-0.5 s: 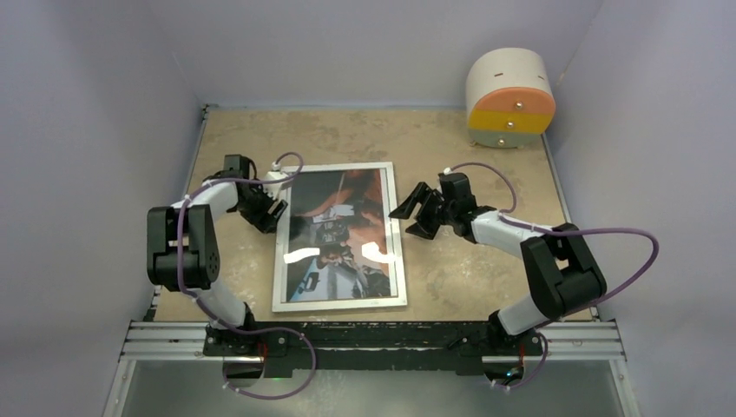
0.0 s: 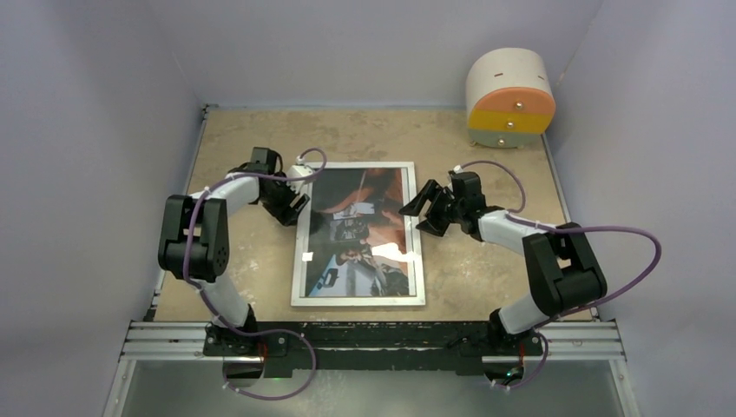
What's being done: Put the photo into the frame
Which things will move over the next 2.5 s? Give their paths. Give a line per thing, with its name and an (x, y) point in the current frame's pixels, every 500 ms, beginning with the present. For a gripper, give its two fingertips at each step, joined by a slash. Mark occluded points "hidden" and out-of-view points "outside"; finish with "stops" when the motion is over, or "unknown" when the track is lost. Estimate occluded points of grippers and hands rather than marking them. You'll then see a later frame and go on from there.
robot's left gripper: (283, 208)/(297, 223) (276, 174)/(297, 189) (254, 199)/(282, 210) (254, 189)/(283, 198) (263, 188)/(294, 199) (261, 188)/(293, 198)
robot's right gripper: (401, 211)/(417, 225) (420, 197)/(442, 212) (479, 201)/(509, 215) (488, 200)/(518, 214) (475, 190)/(506, 197) (479, 185)/(511, 194)

